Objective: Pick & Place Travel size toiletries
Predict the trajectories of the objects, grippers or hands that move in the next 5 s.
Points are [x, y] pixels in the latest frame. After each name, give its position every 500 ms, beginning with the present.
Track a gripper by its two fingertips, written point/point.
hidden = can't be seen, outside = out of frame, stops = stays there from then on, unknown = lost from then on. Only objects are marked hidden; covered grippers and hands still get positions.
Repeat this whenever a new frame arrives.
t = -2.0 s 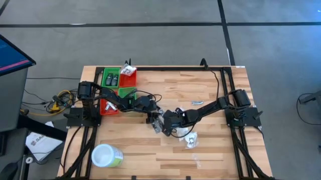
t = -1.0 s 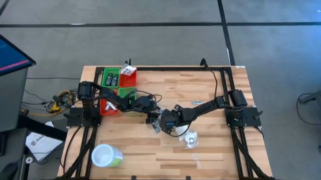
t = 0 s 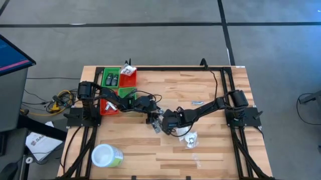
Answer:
dark toiletry packet: [161, 116] [162, 116] [163, 115] [167, 115] [169, 114] [169, 112] [170, 111] [169, 112] [169, 112] [169, 113] [170, 115]
robot's left gripper: [160, 109]/[160, 114] [160, 109]/[160, 114] [160, 109]/[160, 114] [160, 106]/[160, 111] [159, 102]/[159, 107] [159, 105]/[159, 110] [161, 104]/[161, 109] [164, 105]/[164, 108] [165, 107]/[165, 110] stops
robot's right gripper: [167, 123]/[171, 118] [169, 122]/[171, 119] [170, 120]/[170, 120] [173, 118]/[173, 118] [176, 113]/[176, 113] [174, 109]/[174, 109] [173, 113]/[173, 113] [173, 118]/[174, 115] [173, 121]/[177, 115] [175, 118]/[178, 112] [175, 116]/[179, 110]

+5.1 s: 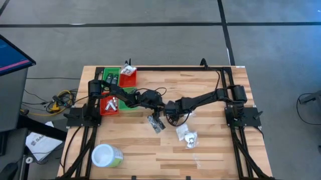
dark toiletry packet: [171, 115] [171, 115] [171, 115] [171, 115] [171, 115] [170, 116] [169, 114] [164, 111] [158, 112] [155, 114] [154, 114]
robot's left gripper: [165, 108]/[165, 111] [165, 108]/[165, 111] [165, 108]/[165, 111] [165, 107]/[166, 110] [165, 107]/[166, 110] [165, 105]/[166, 109] [160, 102]/[161, 105] [152, 103]/[152, 107] [152, 103]/[152, 108] [153, 102]/[153, 108] [153, 105]/[153, 111]
robot's right gripper: [176, 115]/[179, 109] [176, 116]/[179, 110] [176, 116]/[178, 112] [176, 115]/[177, 113] [176, 116]/[176, 115] [175, 115]/[175, 115] [176, 112]/[176, 112] [164, 108]/[164, 108] [161, 111]/[161, 111] [160, 114]/[160, 114] [159, 114]/[159, 114]

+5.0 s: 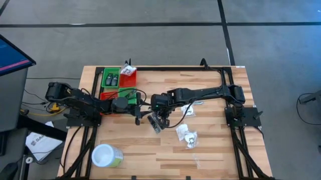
dark toiletry packet: [154, 114] [153, 114] [153, 114] [153, 116] [145, 108] [135, 98] [133, 95] [135, 97] [133, 97] stops
robot's left gripper: [153, 105]/[153, 111] [153, 106]/[153, 111] [153, 107]/[153, 112] [153, 115]/[153, 115] [147, 105]/[147, 105] [131, 96]/[131, 97] [125, 96]/[125, 96] [126, 97]/[126, 98] [126, 97]/[126, 97] [125, 95]/[126, 98] [124, 93]/[126, 97]

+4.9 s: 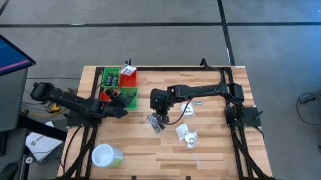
silver-gray toiletry packet: [154, 125] [154, 125] [154, 125] [154, 125] [154, 125] [154, 125] [154, 125] [154, 125] [154, 124] [154, 124] [148, 125]
robot's left gripper: [124, 93]/[127, 97] [122, 90]/[126, 95] [133, 104]/[135, 109] [141, 111]/[142, 116] [143, 116]/[144, 121] [144, 119]/[144, 124] [144, 117]/[145, 123] stops
robot's right gripper: [156, 113]/[156, 110] [157, 119]/[156, 116] [160, 127]/[160, 124] [158, 127]/[158, 124] [157, 127]/[157, 125] [160, 126]/[161, 124] [163, 126]/[164, 123] [162, 122]/[163, 120] [161, 123]/[162, 120] [159, 124]/[162, 117] [155, 126]/[159, 119]

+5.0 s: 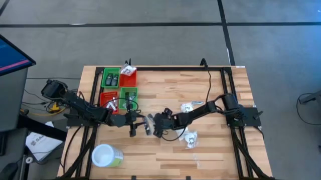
dark toiletry packet: [154, 121] [154, 119] [157, 114] [157, 116] [156, 110] [150, 106] [143, 98] [140, 95] [140, 100] [139, 105] [137, 108]
robot's left gripper: [145, 117]/[146, 122] [145, 117]/[146, 122] [145, 117]/[146, 122] [145, 117]/[146, 122] [145, 116]/[146, 121] [145, 114]/[146, 120] [141, 110]/[142, 116] [140, 108]/[141, 114] [137, 100]/[139, 106] stops
robot's right gripper: [155, 126]/[159, 119] [158, 123]/[161, 117] [161, 118]/[162, 117] [160, 118]/[160, 118] [158, 113]/[158, 113] [153, 109]/[153, 109] [143, 100]/[143, 100] [142, 96]/[142, 96] [141, 101]/[141, 101] [142, 106]/[142, 106] [142, 110]/[142, 110]

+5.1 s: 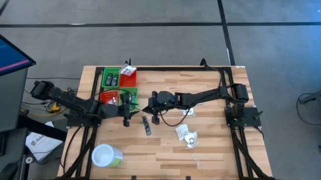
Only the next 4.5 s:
dark toiletry packet: [137, 109] [132, 102] [128, 96] [128, 96] [128, 96] stops
robot's left gripper: [139, 104]/[139, 110] [139, 109]/[139, 109] [132, 101]/[132, 101] [128, 95]/[128, 95] [127, 96]/[127, 96] [126, 96]/[128, 97] [127, 97]/[131, 100] [135, 103]/[138, 106] stops
robot's right gripper: [142, 110]/[142, 110] [143, 109]/[143, 109] [144, 103]/[145, 100] [144, 103]/[144, 101] [144, 104]/[144, 101] [144, 104]/[144, 101] [145, 104]/[145, 101] [153, 108]/[153, 105] [168, 113]/[168, 110] [183, 120]/[184, 118]

